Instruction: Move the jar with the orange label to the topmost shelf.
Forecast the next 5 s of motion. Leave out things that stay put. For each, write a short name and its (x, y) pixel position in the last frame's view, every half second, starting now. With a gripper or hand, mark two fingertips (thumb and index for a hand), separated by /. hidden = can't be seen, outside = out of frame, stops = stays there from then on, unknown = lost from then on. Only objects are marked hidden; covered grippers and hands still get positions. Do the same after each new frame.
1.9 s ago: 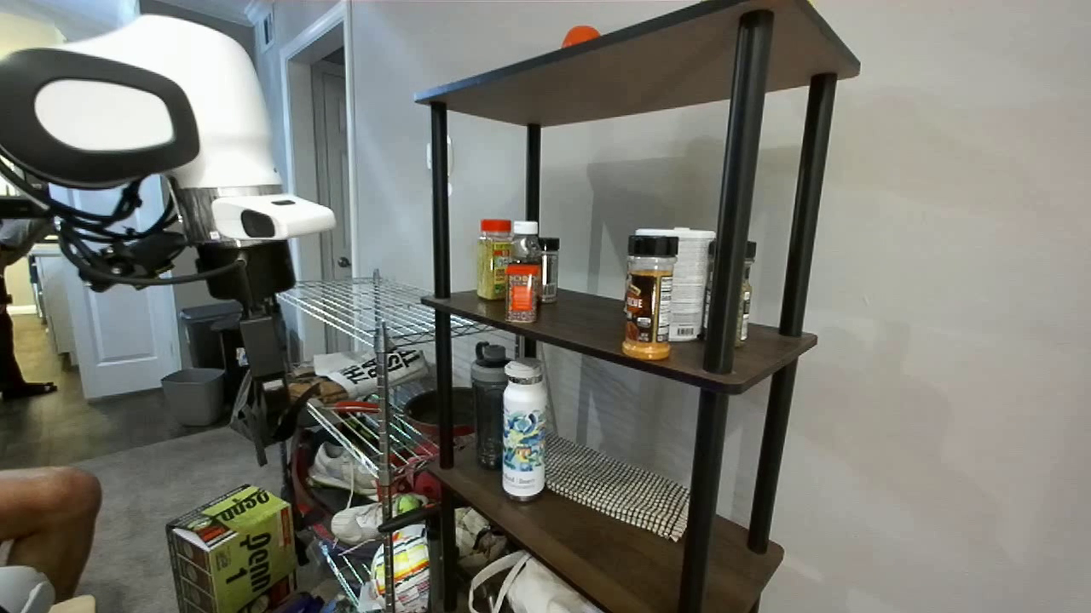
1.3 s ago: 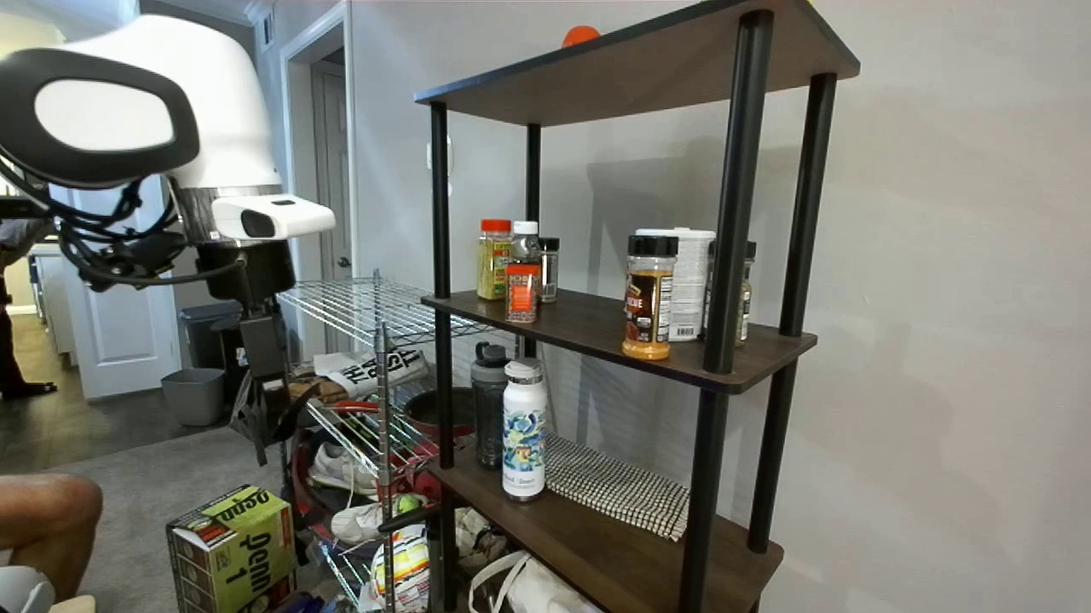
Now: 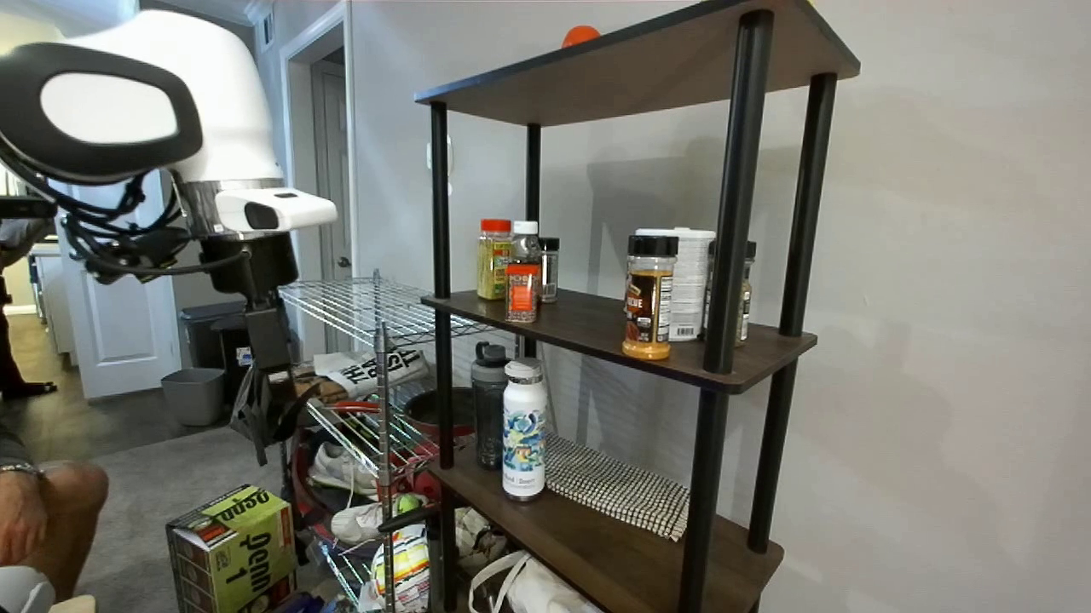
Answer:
human hand with wristwatch: (0, 553)/(12, 569) (4, 560)/(23, 578) (5, 563)/(29, 579) stops
gripper: (285, 401)/(285, 372) (334, 399)/(332, 376) (411, 398)/(403, 379) (497, 369)/(473, 358) (493, 345)/(467, 329) (472, 320)/(440, 308) (475, 316)/(442, 305) (506, 311)/(474, 302) (525, 303)/(491, 292) (523, 294)/(489, 283) (536, 298)/(501, 288)

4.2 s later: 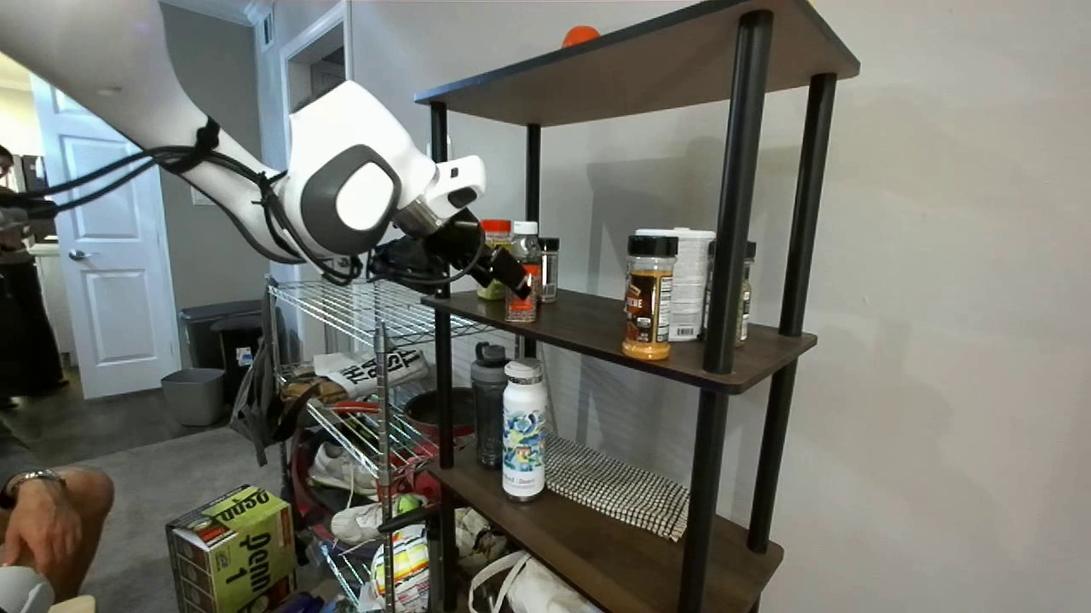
small jar with orange label: (522, 293) (521, 291) (533, 292) (553, 294) stops
human hand with wristwatch: (10, 564)/(38, 581) (9, 564)/(36, 581) (9, 564)/(36, 581) (9, 564)/(36, 581) (9, 564)/(36, 581) (9, 564)/(36, 581) (9, 564)/(36, 581) (9, 564)/(36, 581) (12, 561)/(40, 576) (22, 551)/(52, 564) (27, 544)/(59, 556)
gripper: (525, 296)/(490, 285) (525, 296)/(491, 284) (560, 296)/(523, 287) (571, 284)/(536, 276) (555, 289)/(521, 280) (562, 290)/(528, 281) (564, 279)/(533, 272) (550, 288)/(520, 282) (542, 288)/(519, 285) (545, 283)/(529, 280) (552, 286)/(538, 279)

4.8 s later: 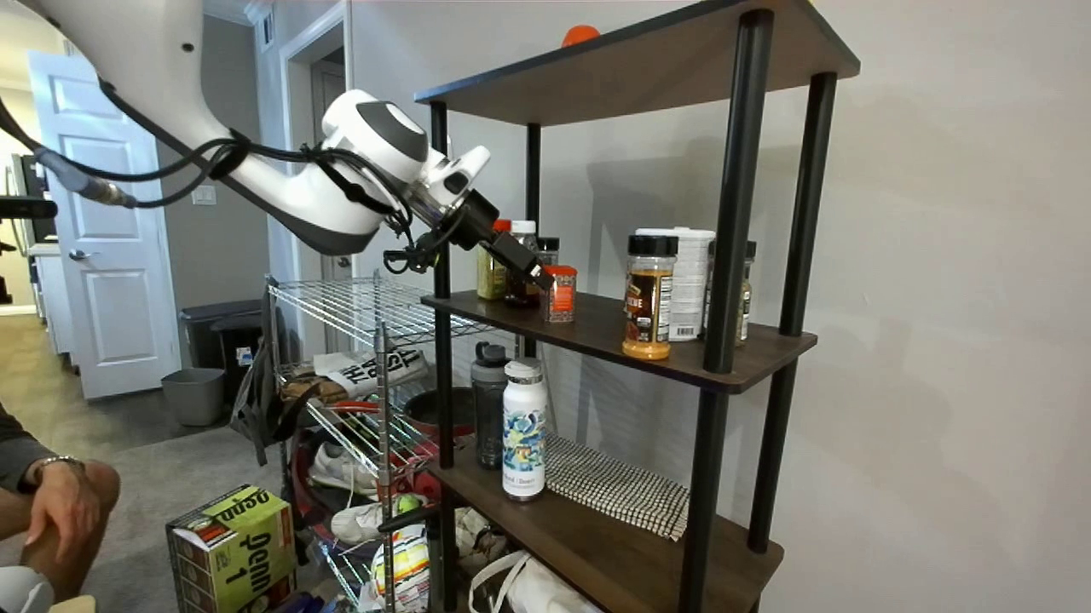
small jar with orange label: (557, 295) (558, 295) (559, 295) (558, 294) (549, 283) (519, 277) (498, 284) (486, 288) (475, 270) (478, 223) (480, 168)
human hand with wristwatch: (27, 543)/(60, 555) (26, 545)/(59, 557) (25, 547)/(57, 559) (23, 549)/(56, 561) (17, 560)/(49, 570) (16, 564)/(44, 578) stops
gripper: (551, 285)/(536, 279) (559, 285)/(545, 279) (569, 288)/(556, 284) (570, 289)/(558, 285) (560, 279)/(549, 275) (526, 270)/(517, 267) (506, 277)/(498, 274) (492, 287)/(487, 282) (482, 267)/(477, 262) (476, 224)/(469, 224) (494, 151)/(485, 162)

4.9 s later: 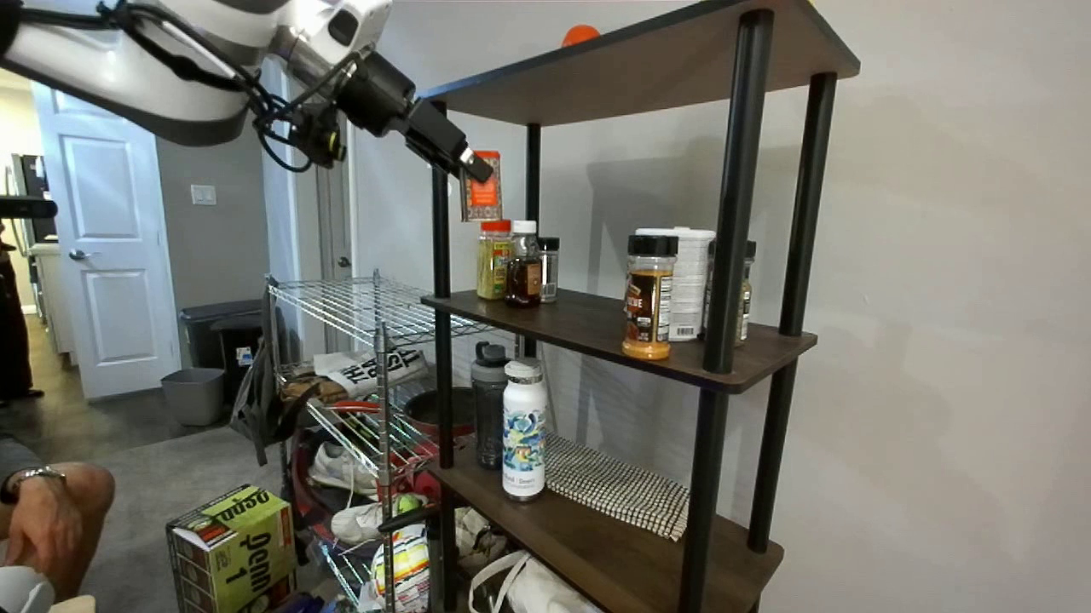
small jar with orange label: (481, 186) (479, 121) (478, 55) (482, 2) (501, 0) (535, 27) (542, 30) stops
gripper: (489, 177)/(481, 184) (494, 91)/(486, 111) (487, 28)/(481, 57) outside outside (546, 6)/(535, 28) (563, 22)/(549, 40) (570, 26)/(552, 49) (559, 9)/(542, 33) (501, 4)/(487, 29) (454, 65)/(444, 85)

